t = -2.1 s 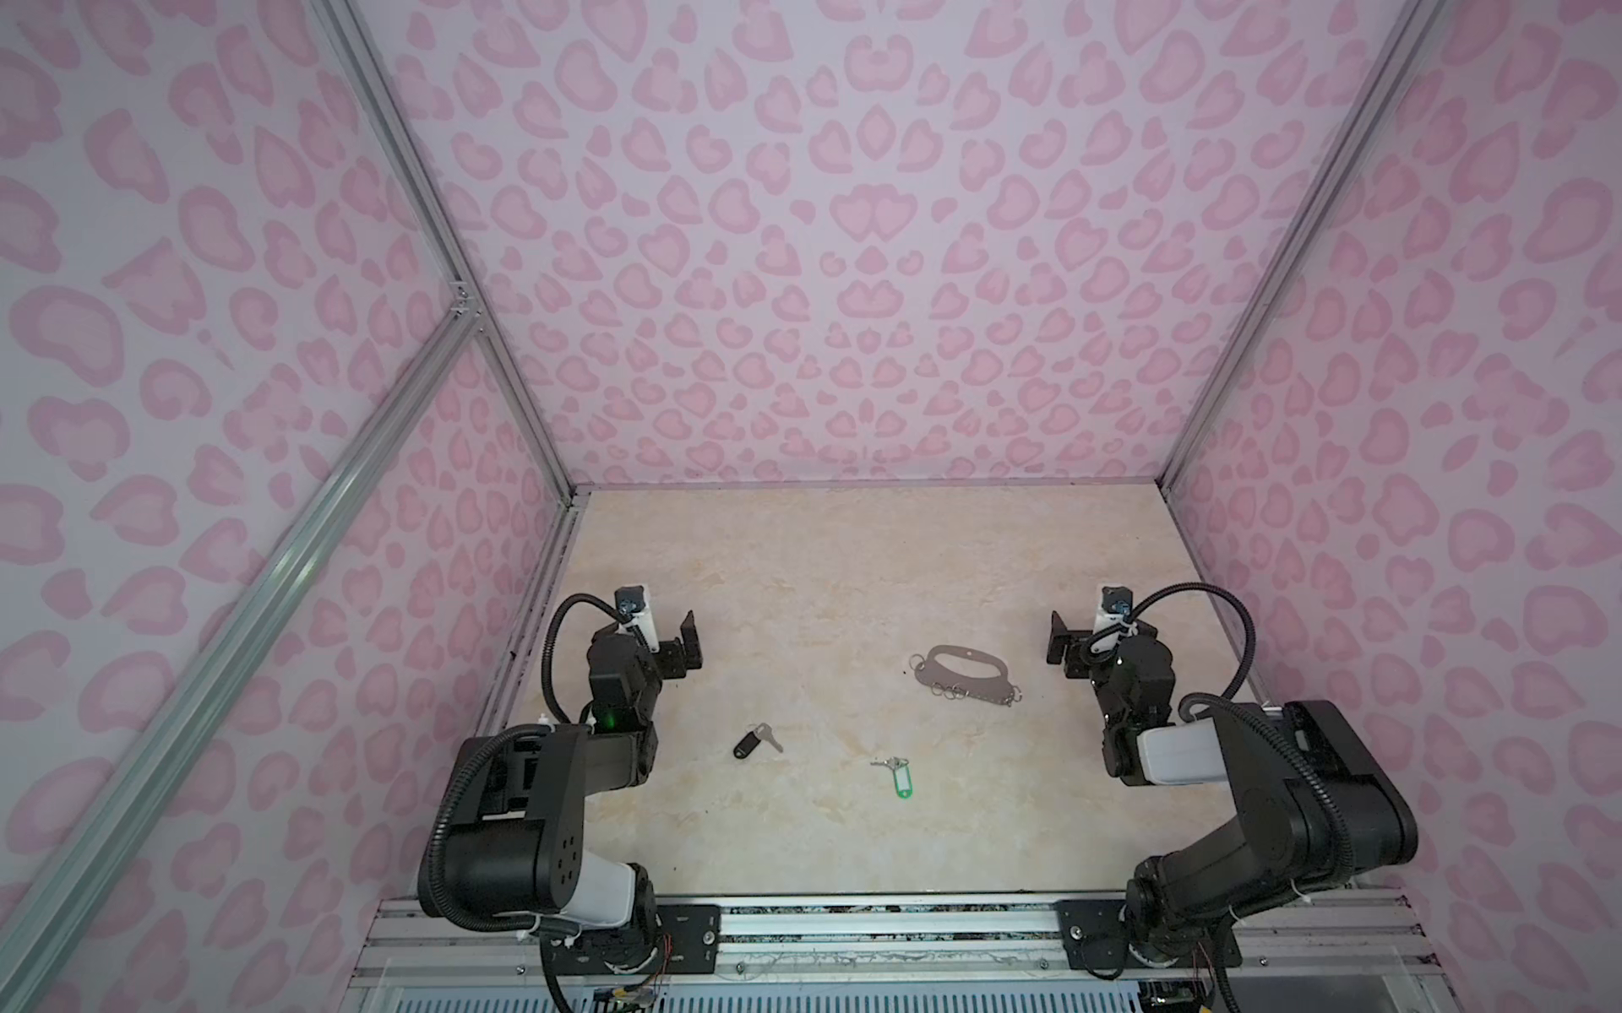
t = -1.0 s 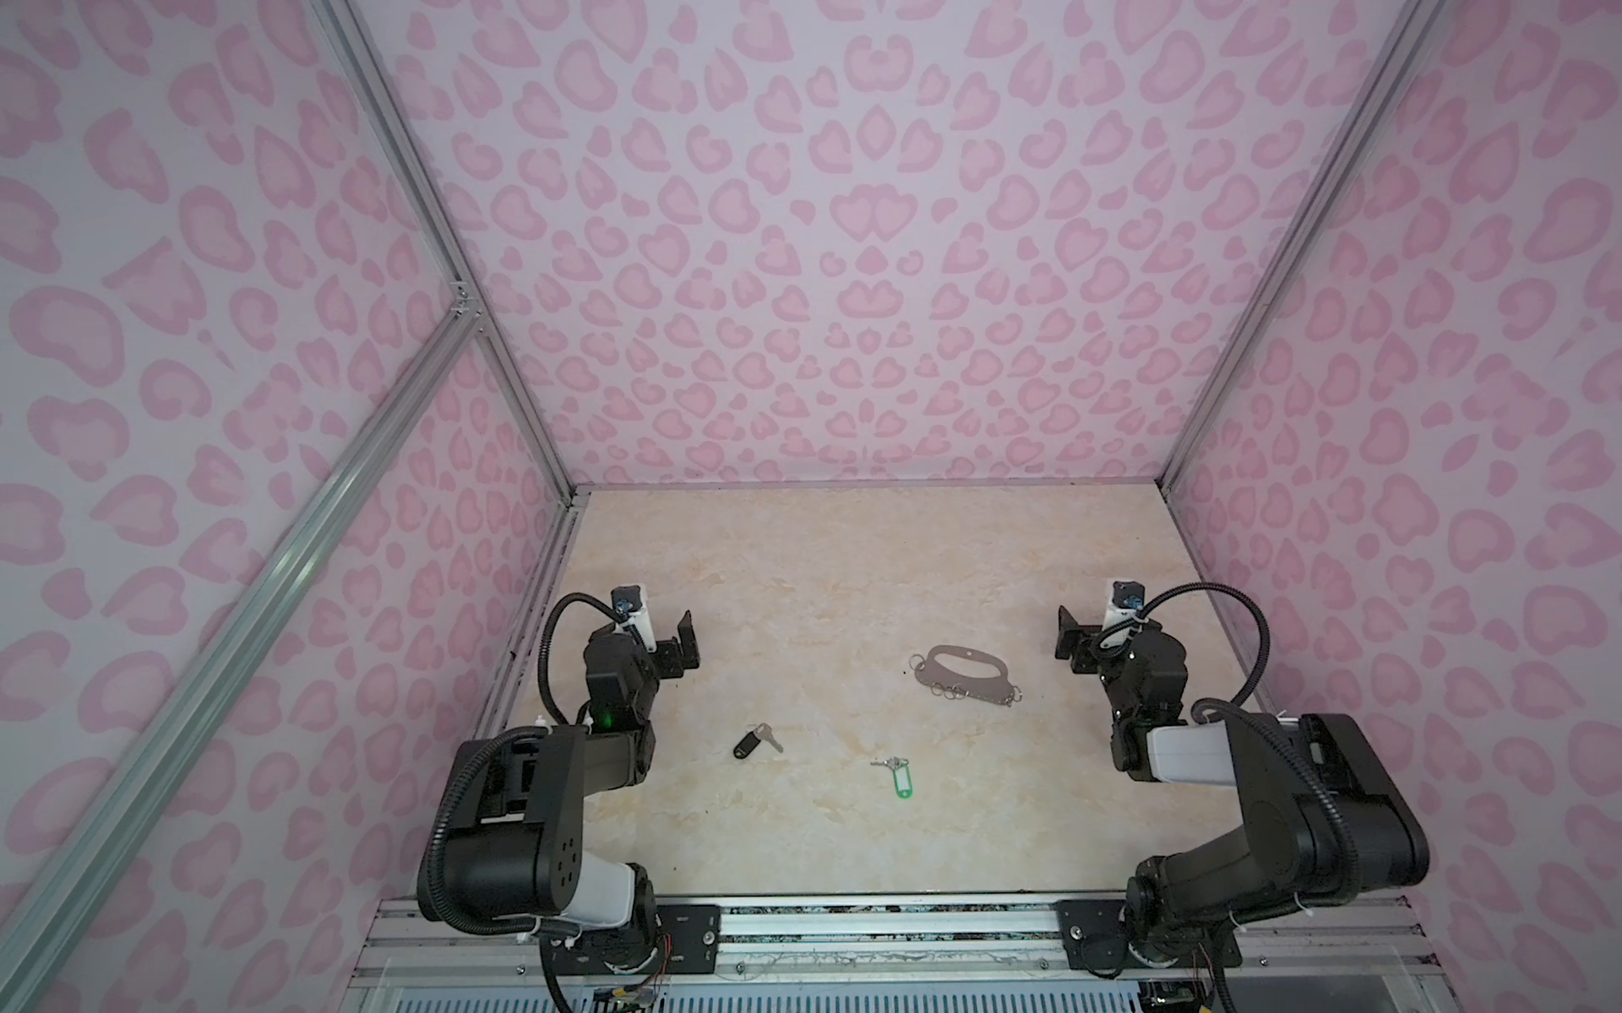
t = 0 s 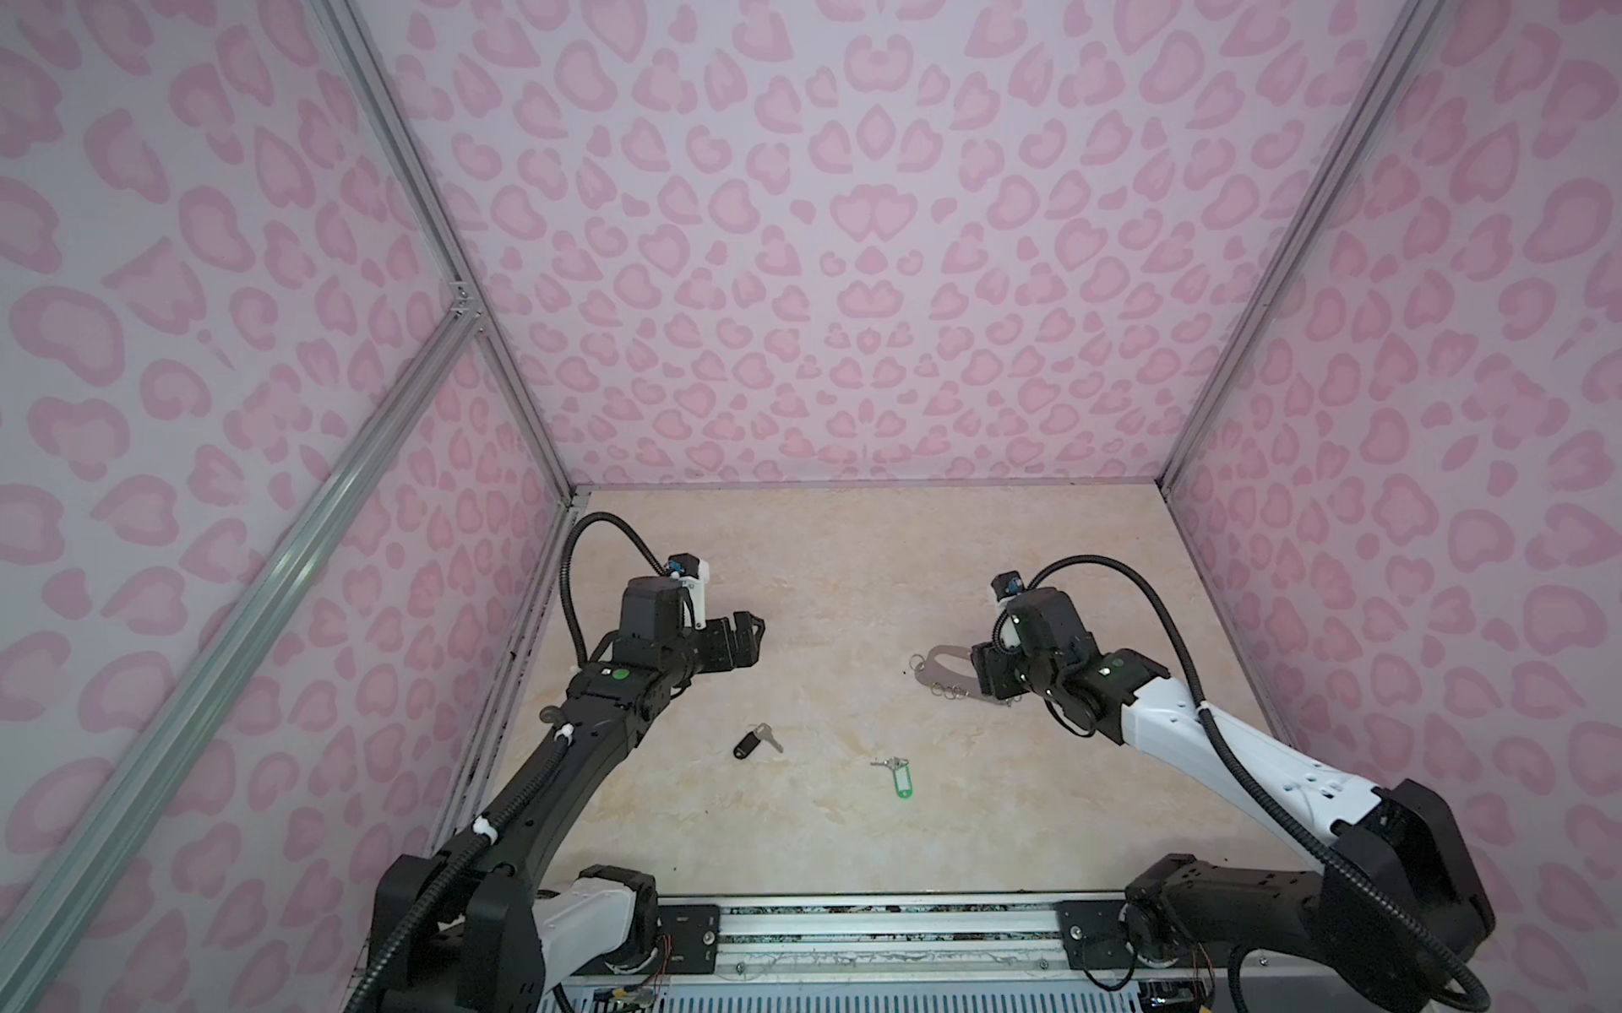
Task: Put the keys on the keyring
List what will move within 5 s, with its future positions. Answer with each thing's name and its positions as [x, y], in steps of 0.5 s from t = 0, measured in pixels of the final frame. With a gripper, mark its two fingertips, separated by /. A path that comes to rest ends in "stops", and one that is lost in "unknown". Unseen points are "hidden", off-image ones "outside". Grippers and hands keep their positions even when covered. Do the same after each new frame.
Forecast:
robot's left gripper: [709, 631]/[763, 626] [769, 646]/[816, 654] [785, 665]/[824, 674] [783, 660]/[821, 670] [763, 657]/[800, 660] [762, 660]/[798, 663] stops
robot's right gripper: [975, 660]/[1018, 649] [958, 707]/[993, 692] [929, 759]/[946, 743] [906, 757]/[915, 741] [911, 767]/[913, 750] [909, 767]/[910, 755] [910, 768]/[910, 758] [910, 772]/[910, 757] [908, 769]/[908, 758] stops

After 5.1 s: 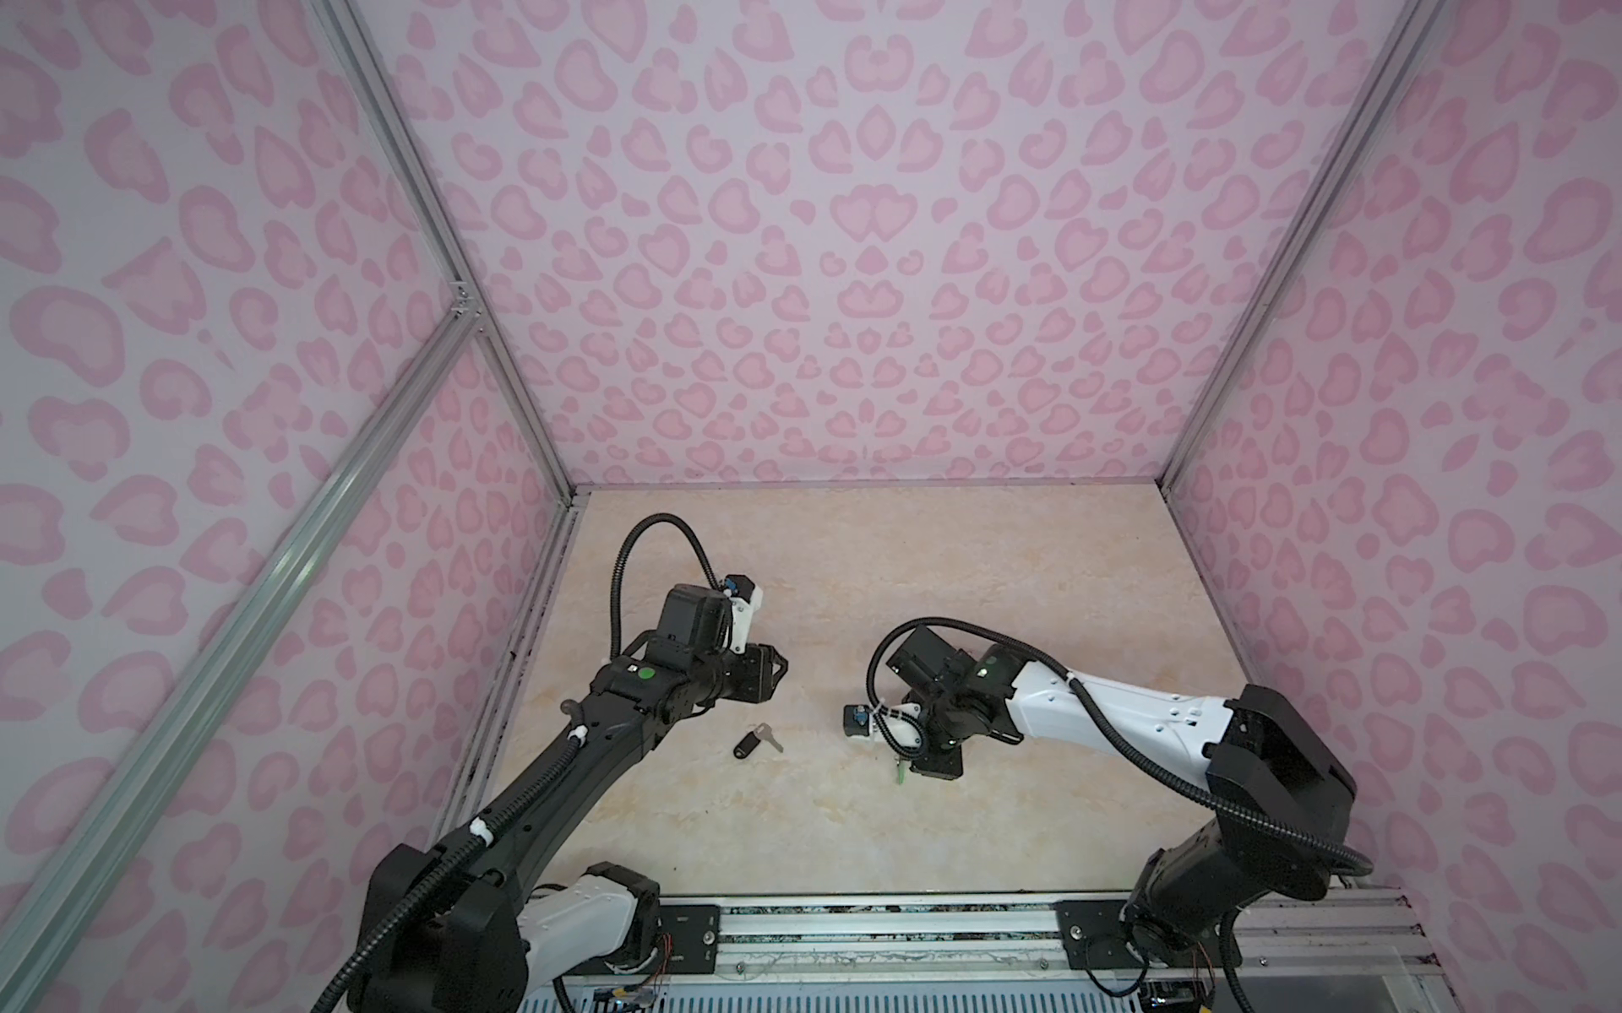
key with green tag: [900, 765] [899, 746] [898, 728] [897, 709] [890, 699] [890, 699] [890, 699] [891, 699] [887, 699] [874, 679] [851, 671]
robot's left gripper: [759, 662]/[785, 666] [773, 646]/[796, 656] [825, 673]/[837, 696] [856, 687]/[861, 706] [869, 684]/[872, 702] [875, 687]/[878, 702] [883, 690]/[884, 698] [884, 695]/[884, 696] [883, 693]/[883, 694] [866, 672]/[866, 673] [831, 655]/[831, 655]
robot's right gripper: [906, 755]/[906, 755] [915, 714]/[915, 713] [910, 704]/[910, 703] [901, 698]/[901, 698] [891, 688]/[891, 688] [890, 689]/[890, 689] [890, 695]/[890, 695] [889, 693]/[889, 692] [901, 698]/[902, 680] [931, 675]/[942, 654] [915, 642]/[930, 630]

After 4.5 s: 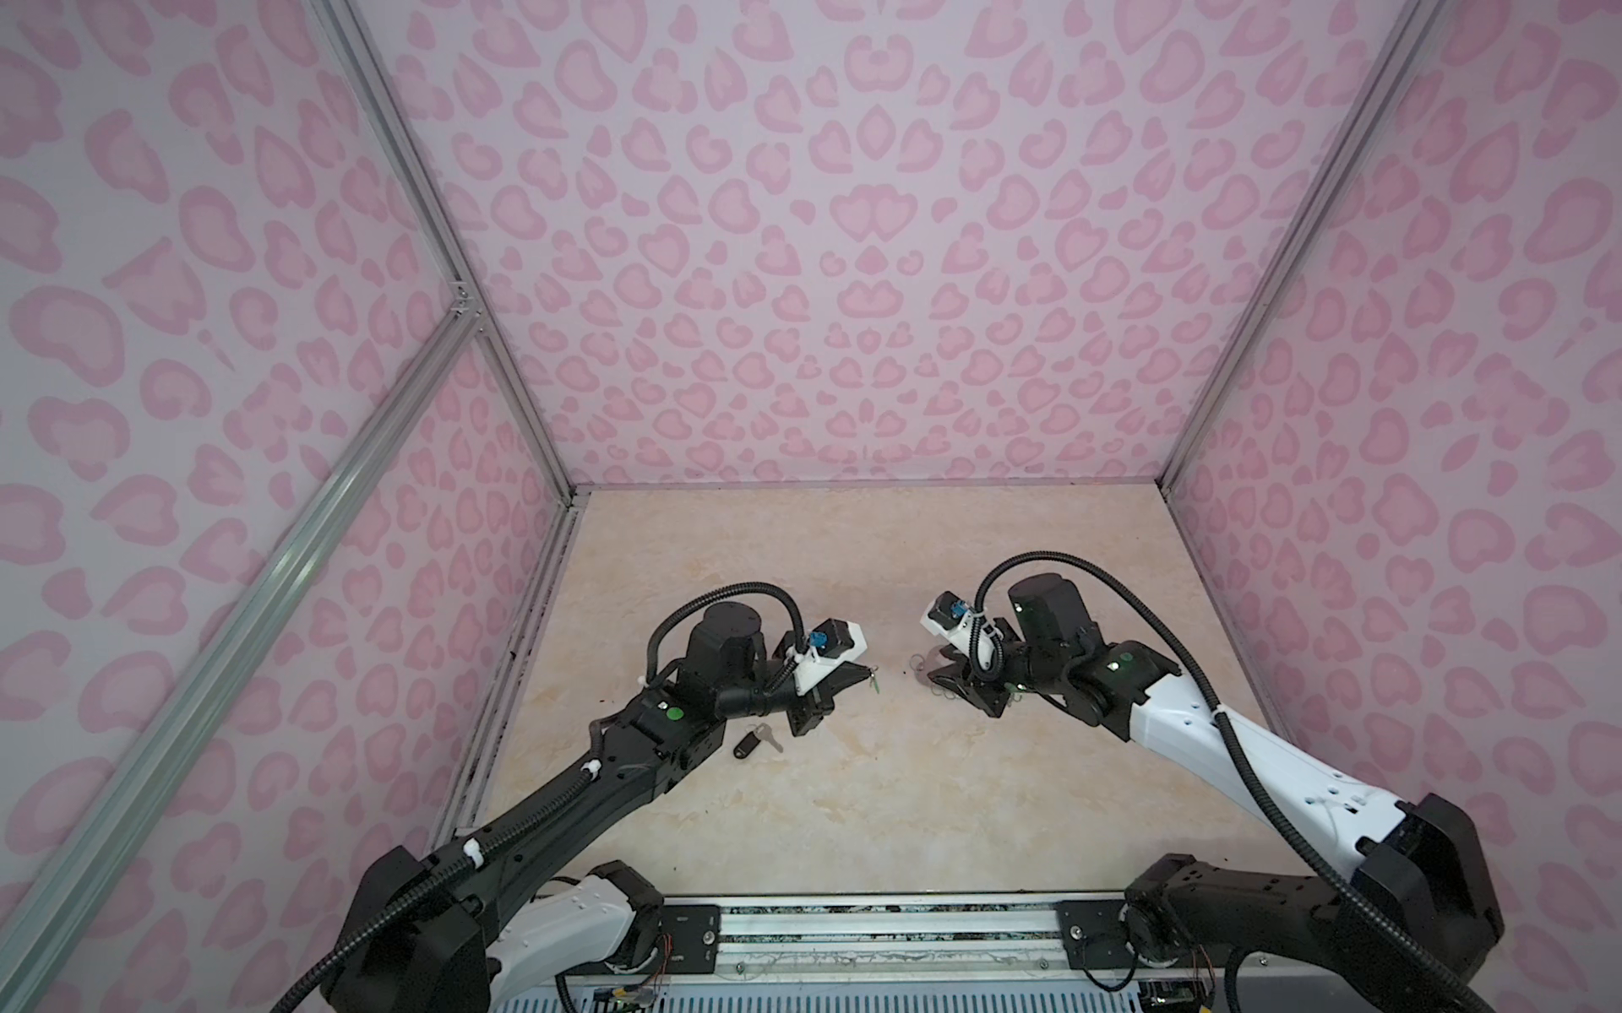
key with green tag: [874, 679] [851, 671] [836, 666] [836, 667] [836, 668] [839, 669] [843, 669] [845, 678] [852, 685] [858, 692] [859, 702]
robot's left gripper: [866, 673]/[866, 673] [831, 655]/[831, 655] [830, 658]/[830, 659] [831, 659]/[831, 660] [831, 660]/[831, 660] [831, 661]/[832, 661] [837, 659]/[838, 659] [841, 674]/[841, 674] [848, 683]/[848, 683] [849, 677]/[857, 687] [837, 650]/[852, 666]
robot's right gripper: [931, 675]/[942, 655] [915, 642]/[930, 630] [921, 658]/[934, 650] [921, 666]/[932, 660] [916, 658]/[924, 653] [912, 660]/[915, 658] [916, 651]/[924, 646] [933, 657]/[942, 652] [939, 662]/[948, 657] [938, 663]/[948, 658] [928, 651]/[940, 645]

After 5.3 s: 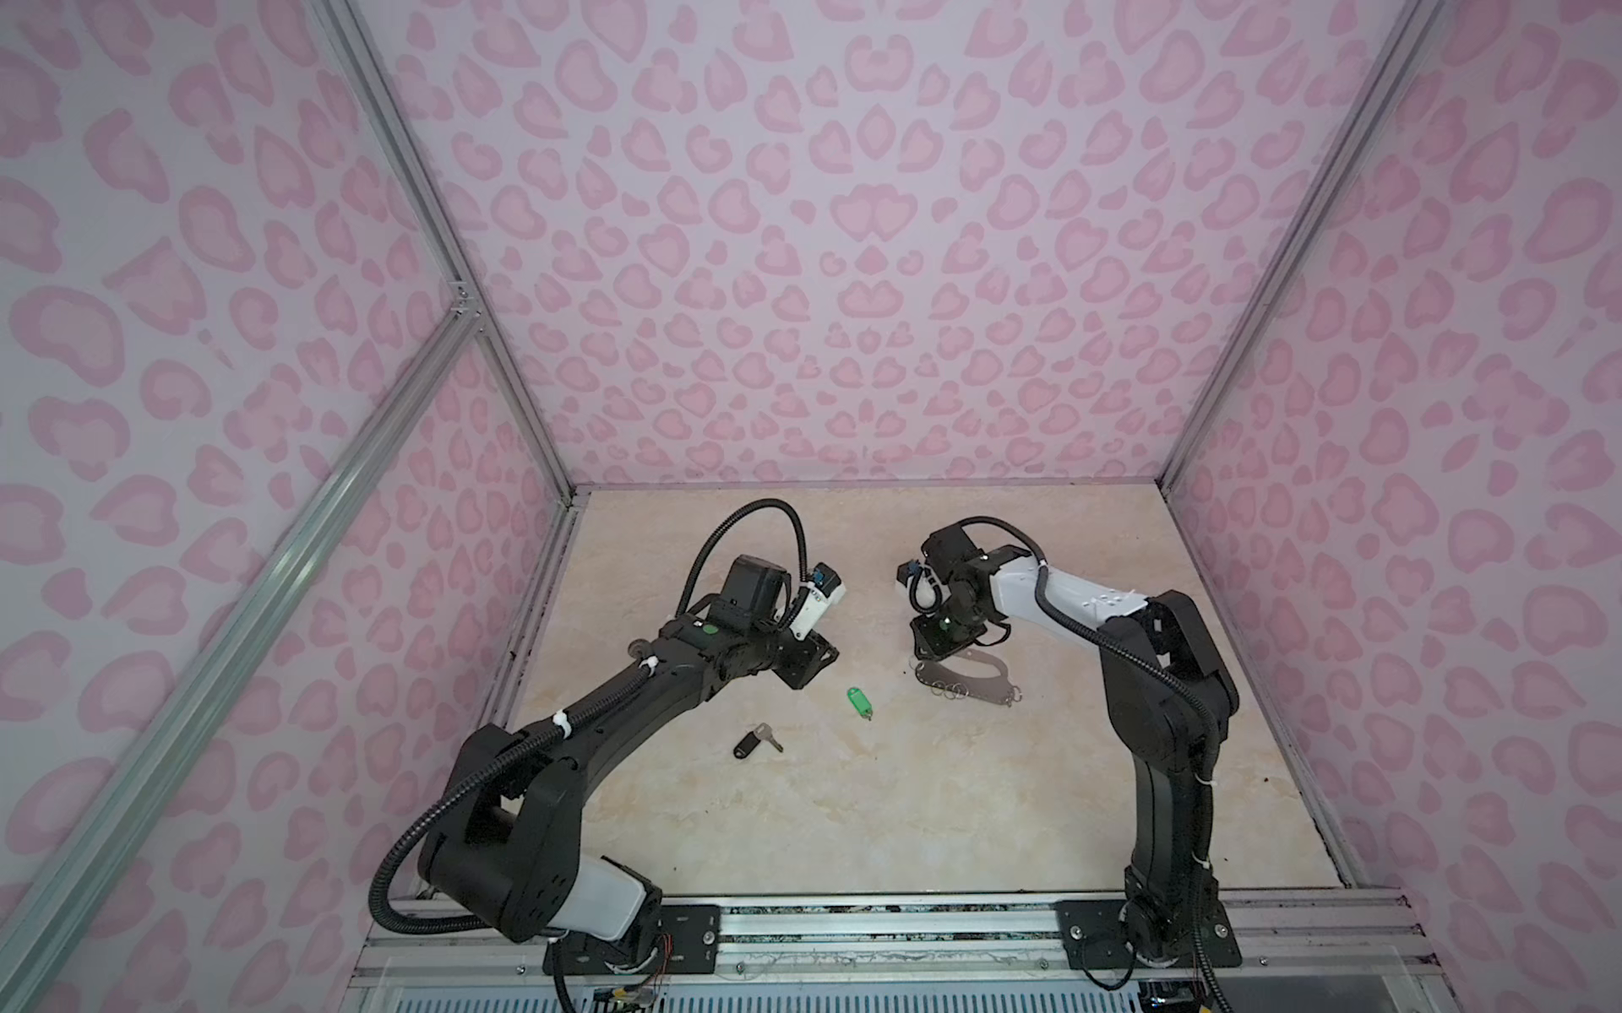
metal keyring plate with small rings: [963, 674] [963, 674] [963, 674] [961, 676] [961, 676] [959, 676] [940, 670] [910, 691] [878, 697] [890, 698] [896, 703]
robot's left gripper: [819, 642]/[836, 656] [816, 645]/[832, 659] [817, 645]/[832, 659] [817, 645]/[832, 658] [818, 647]/[830, 659] [817, 648]/[830, 660] [825, 622]/[836, 636] [845, 631]/[852, 649] [875, 653]/[878, 669] [886, 662]/[888, 676] [888, 669]/[890, 680]
robot's right gripper: [919, 656]/[931, 650] [914, 658]/[924, 653] [920, 659]/[922, 658] [914, 663]/[922, 658] [914, 668]/[923, 663] [915, 668]/[916, 667] [917, 642]/[917, 642] [919, 656]/[919, 655] [908, 661]/[908, 661] stops

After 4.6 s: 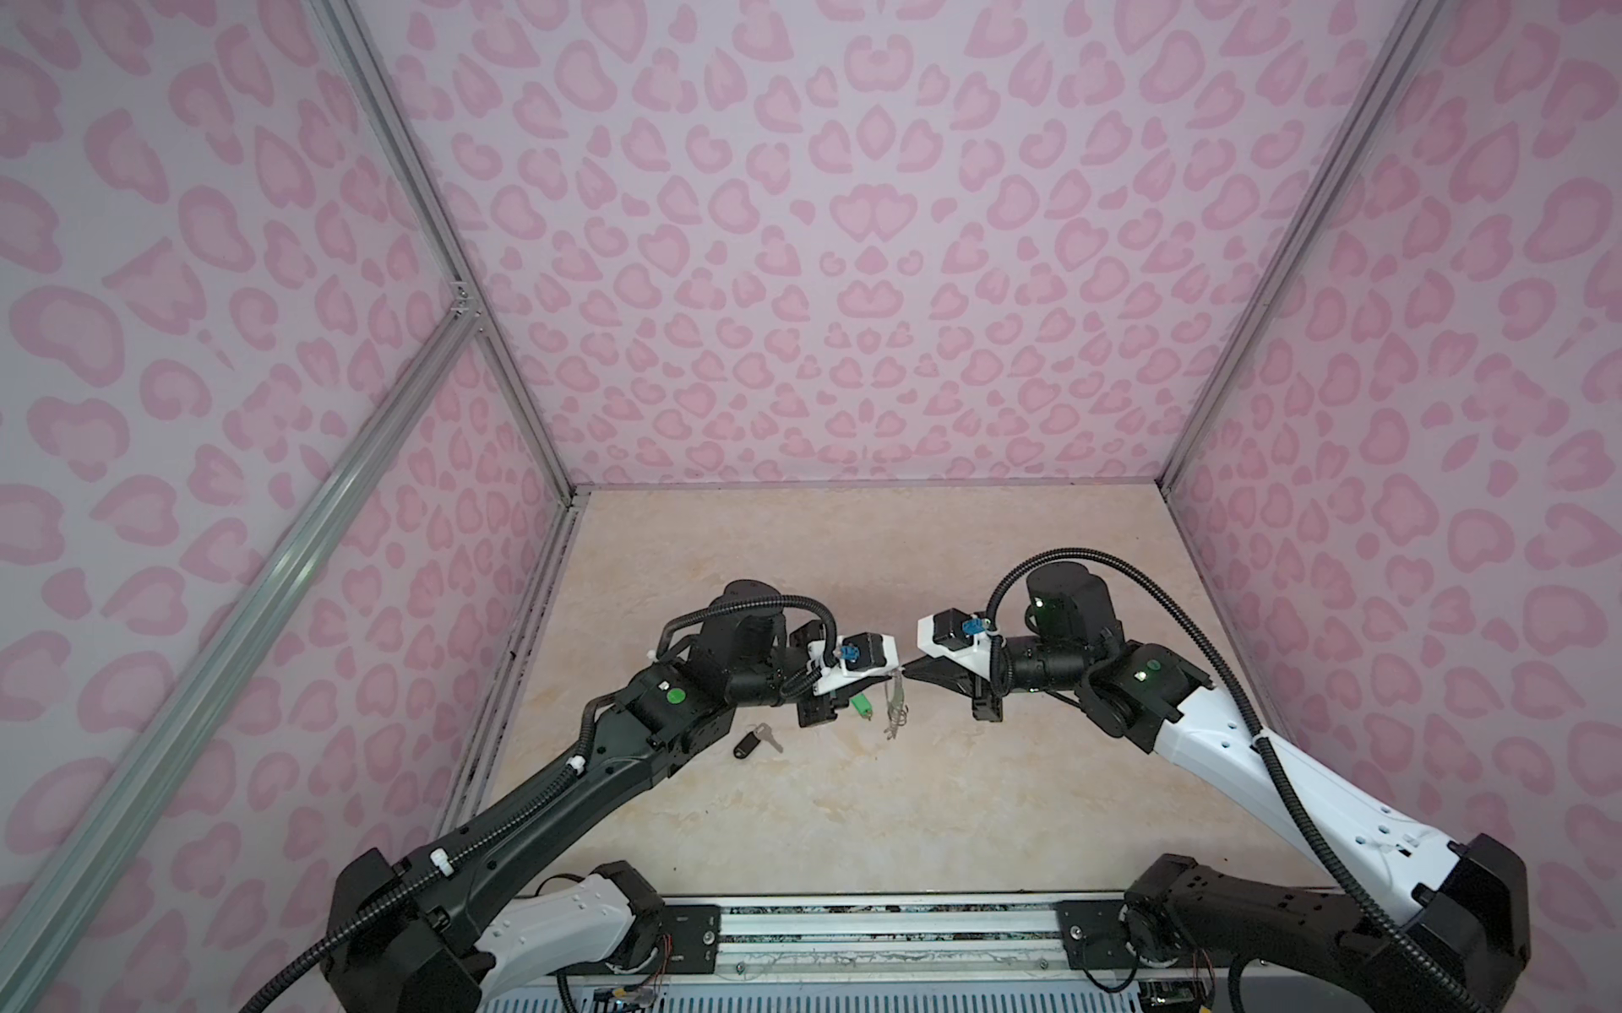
metal keyring plate with small rings: [895, 699] [896, 704] [897, 709] [862, 694] [869, 699] [877, 708] [868, 703] [873, 700] [876, 704] [874, 690] [873, 686]
robot's left gripper: [886, 663]/[888, 677] [889, 671]/[890, 677] [889, 668]/[889, 668] [879, 666]/[879, 666] [879, 673]/[879, 673] [878, 676]/[878, 676] [874, 669]/[877, 689] [862, 665]/[867, 681] [867, 666]/[867, 667] stops
robot's right gripper: [904, 672]/[904, 671] [900, 671]/[900, 670] [904, 682]/[906, 663] [899, 684]/[903, 664] [892, 671]/[896, 657] [886, 671]/[888, 667] [885, 677]/[885, 676] [880, 667]/[880, 666] [876, 664]/[876, 664] [899, 656]/[906, 635] [887, 665]/[892, 646]

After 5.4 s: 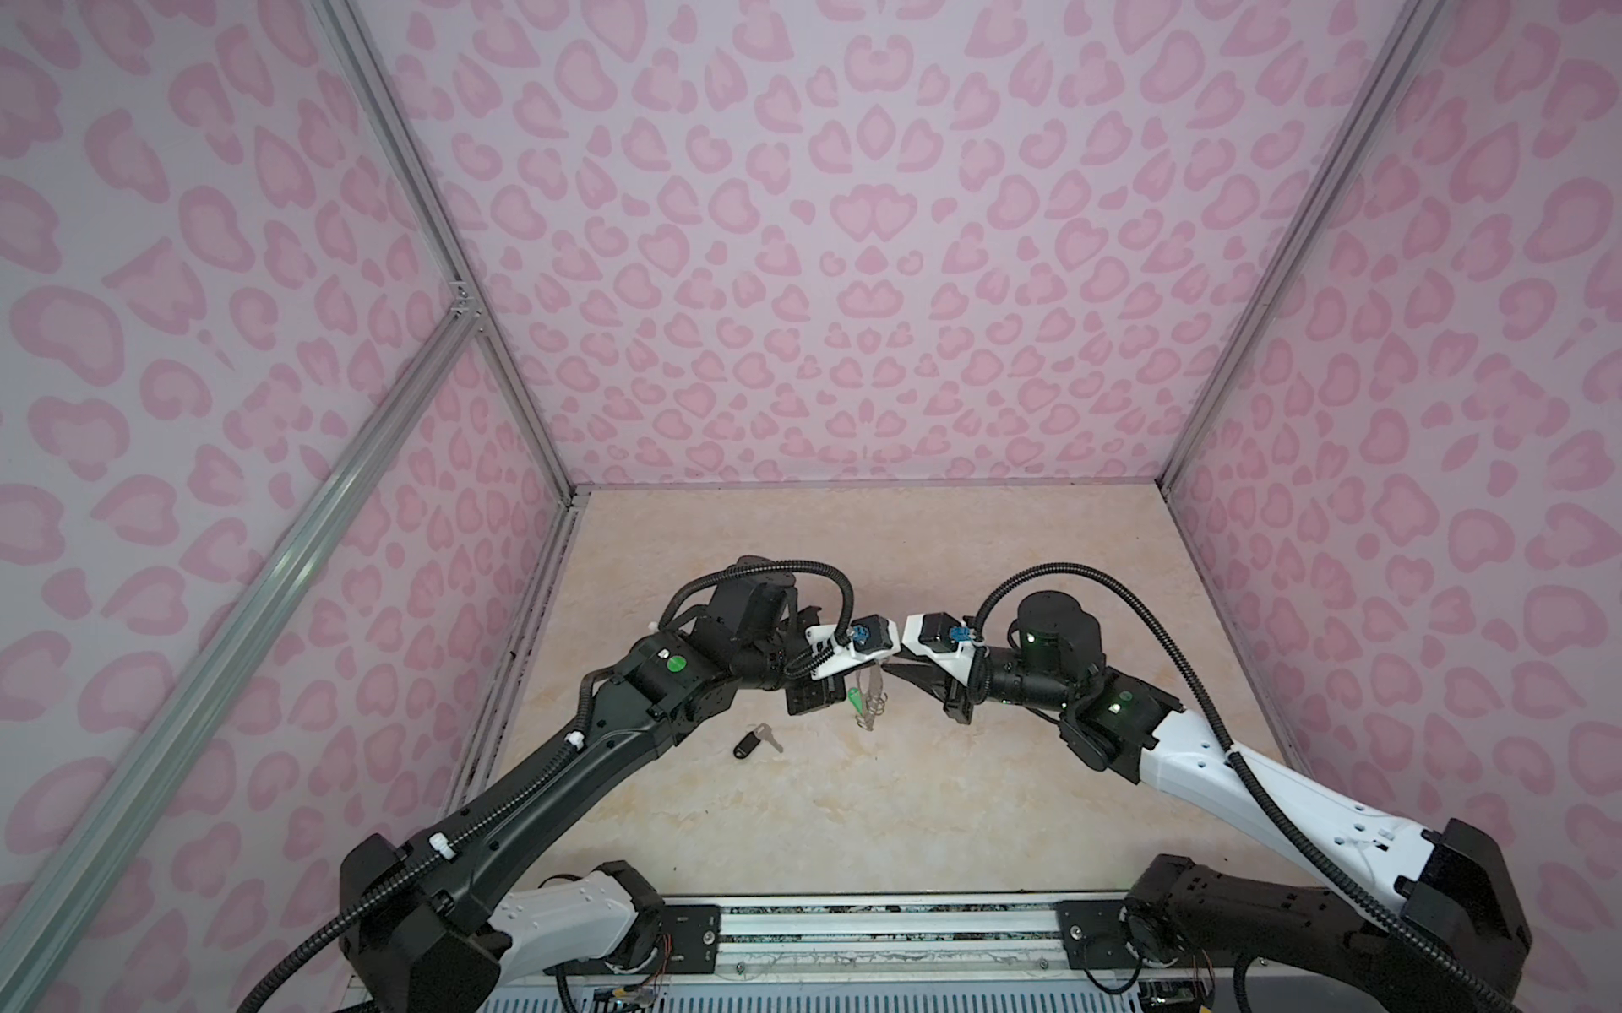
metal keyring plate with small rings: [872, 691] [872, 686] [874, 696] [879, 694] [877, 689] [856, 672] [835, 680] [814, 687] [795, 695] stops
robot's left gripper: [871, 662]/[872, 662] [859, 636]/[864, 657] [865, 648]/[868, 662] [870, 660]/[871, 661] [870, 656]/[870, 656] [842, 652]/[842, 653] [795, 660]/[795, 660] [789, 667]/[790, 667] stops
robot's right gripper: [883, 665]/[886, 652] [883, 662]/[883, 661] [879, 659]/[879, 658] [874, 656]/[874, 656] [876, 668]/[881, 644] [901, 666]/[915, 637] [895, 688]/[915, 667] [879, 723]/[898, 703] [876, 727]/[895, 712] [868, 722]/[885, 709] [865, 717]/[878, 707]

